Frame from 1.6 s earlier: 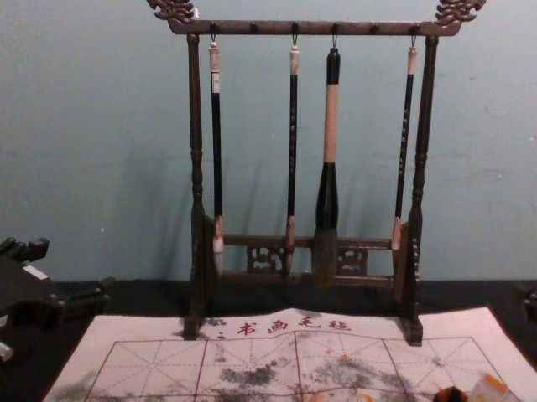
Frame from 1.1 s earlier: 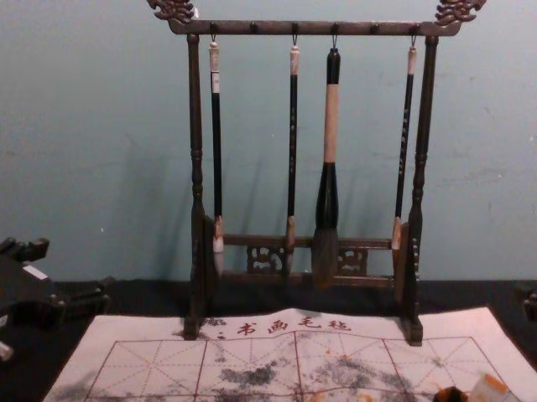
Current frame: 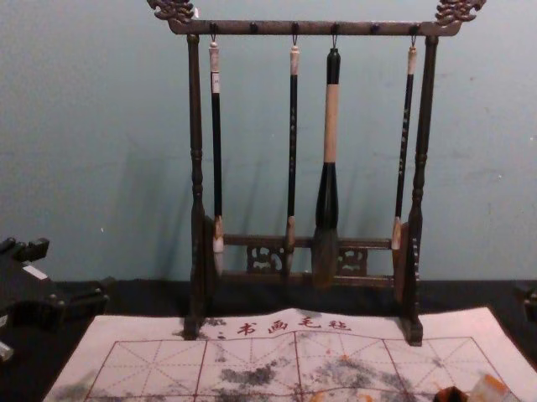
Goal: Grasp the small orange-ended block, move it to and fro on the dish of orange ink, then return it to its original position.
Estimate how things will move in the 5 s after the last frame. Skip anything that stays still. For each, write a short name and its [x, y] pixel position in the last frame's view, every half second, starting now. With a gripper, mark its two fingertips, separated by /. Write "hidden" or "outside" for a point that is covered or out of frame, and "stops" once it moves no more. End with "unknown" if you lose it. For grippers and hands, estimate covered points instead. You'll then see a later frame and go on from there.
robot's right gripper: [522, 288]/outside [523, 288]/outside outside outside [515, 373]/outside outside/[531, 353] outside/[514, 359] outside/[511, 360] outside/[509, 364] outside/[509, 364] outside/[500, 371]

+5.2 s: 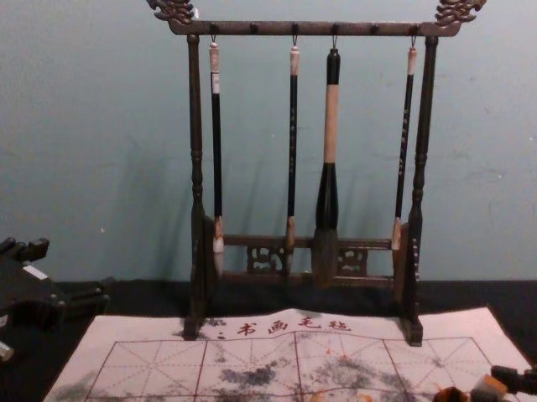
orange-ended block: [485, 393] [485, 393] [485, 393] [483, 389] [486, 365] [463, 335] [421, 320] [378, 359] [360, 373] [343, 386] [330, 395]
robot's right gripper: [478, 398]/[497, 375] [490, 390]/[495, 384] [490, 390]/[495, 384] [493, 382]/[498, 376] [499, 359]/[504, 353] [508, 291]/[512, 286] [434, 294]/[438, 288] [390, 342]/[393, 335] [356, 373]/[359, 364] [338, 393]/[341, 384] outside/[332, 393]

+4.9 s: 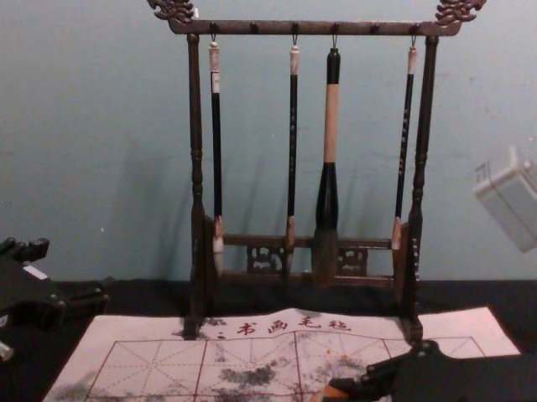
orange-ended block: [330, 396] [333, 392] [337, 387] [341, 391] [345, 396] [331, 391] [332, 386] [350, 387] [352, 391] [332, 392] [312, 393]
robot's right gripper: outside/[334, 393] [322, 395]/[325, 386] [336, 375]/[339, 367] [356, 389]/[359, 381] outside/[348, 393] [328, 397]/[331, 388] [334, 376]/[337, 368] [358, 382]/[361, 373] [358, 396]/[361, 387] outside/[333, 397] outside/[312, 392]

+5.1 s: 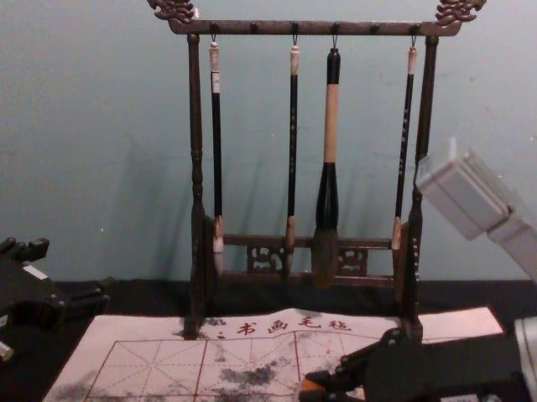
orange-ended block: [308, 394] [325, 390] [341, 390] [339, 398] [322, 396] [325, 391] [342, 389] [360, 391] [379, 383] [411, 377] [450, 376]
robot's right gripper: [308, 398]/[311, 388] [321, 376]/[325, 368] [346, 386]/[348, 377] outside outside/[322, 400] [327, 387]/[330, 378] [356, 390]/[359, 381] [374, 394]/[376, 385] [380, 378]/[382, 368] [454, 337]/[456, 329] [514, 338]/[516, 329]

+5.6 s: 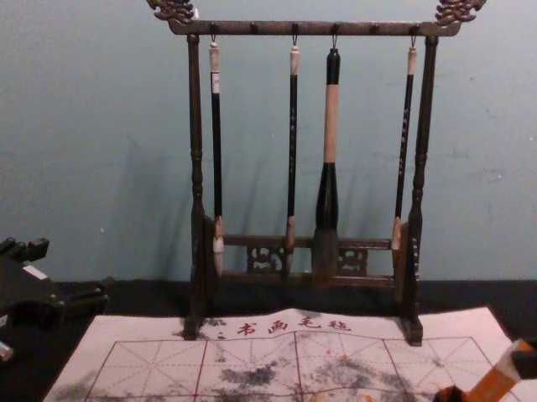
orange-ended block: [498, 376] [491, 375] [487, 375] [486, 384] [482, 389] [474, 390] [472, 391] [478, 393] [483, 394] stops
robot's right gripper: [520, 358]/[523, 350] [513, 353]/[516, 345] [505, 360]/[508, 352] [500, 380]/[502, 372] [488, 385]/[490, 377] [480, 388]/[482, 380] [478, 389]/[480, 382] [478, 389]/[480, 381] outside/[480, 368] outside/[486, 356] [451, 342]/[484, 286]

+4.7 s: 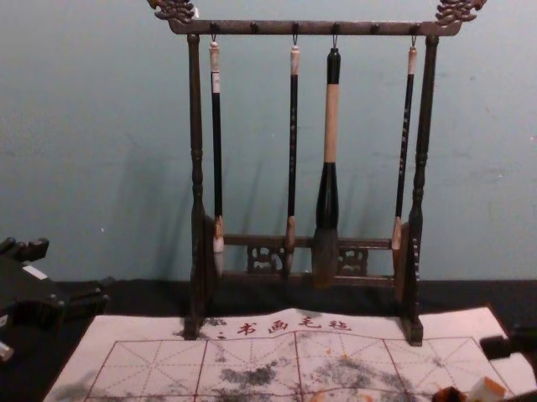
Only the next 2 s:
robot's right gripper: outside/[485, 347] [466, 279]/[518, 233] outside outside outside

